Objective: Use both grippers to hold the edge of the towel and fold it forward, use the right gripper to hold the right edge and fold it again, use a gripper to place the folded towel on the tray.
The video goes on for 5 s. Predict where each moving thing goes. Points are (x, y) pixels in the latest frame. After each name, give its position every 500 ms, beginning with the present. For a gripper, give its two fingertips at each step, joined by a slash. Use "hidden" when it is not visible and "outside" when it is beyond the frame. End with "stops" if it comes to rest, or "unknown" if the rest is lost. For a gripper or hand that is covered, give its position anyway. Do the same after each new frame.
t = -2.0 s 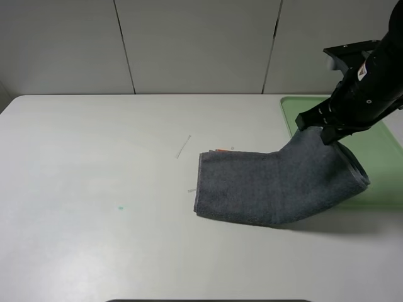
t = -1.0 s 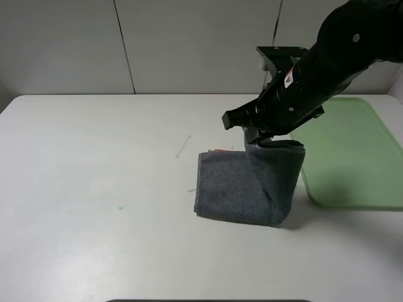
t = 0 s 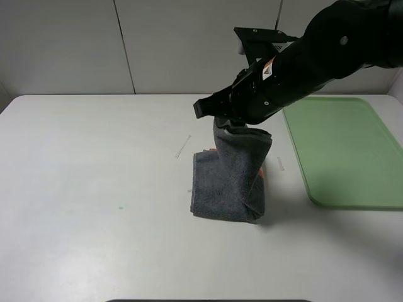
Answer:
grey towel with orange stripes: (231, 175) (235, 185) (235, 185) (235, 185) (235, 185) (235, 186) (234, 184) (235, 181) (241, 180) (247, 179) (246, 176)
black robot gripper: (219, 121)/(223, 126) (196, 126)/(212, 128) (205, 148)/(220, 151) (214, 165)/(227, 170) (220, 167)/(230, 173) (226, 169)/(234, 176) (227, 169)/(233, 176) (228, 167)/(234, 175) (234, 167)/(240, 174) (240, 166)/(245, 173) (238, 163)/(242, 170)

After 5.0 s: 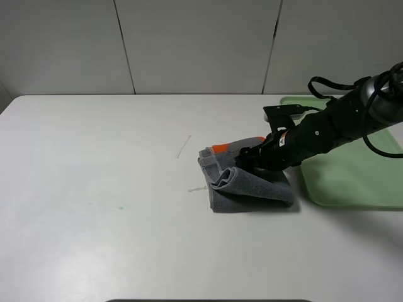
grey towel with orange stripes: (246, 176) (249, 171) (255, 174) (276, 174) (305, 169) (331, 162) (350, 148) (376, 137) (373, 143) (369, 149) (365, 150)
green plastic tray: (349, 154) (349, 154) (349, 154) (352, 152) (357, 150) (362, 148) stops
black robot gripper: (237, 162)/(242, 169) (237, 154)/(241, 159) (240, 156)/(244, 162) (260, 155)/(263, 160) (288, 150)/(292, 155) (314, 143)/(317, 148) (331, 128)/(335, 133) (360, 120)/(363, 125) (355, 129)/(358, 134) (350, 137)/(354, 142) (349, 132)/(359, 140)

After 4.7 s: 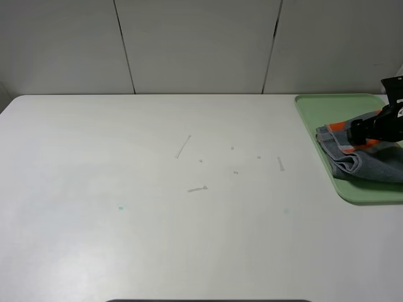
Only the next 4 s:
black robot gripper: (349, 136)/(358, 144) (349, 130)/(359, 138) (366, 113)/(377, 118) (375, 98)/(387, 105) (386, 95)/(396, 103) (398, 111)/(402, 119) outside outside outside

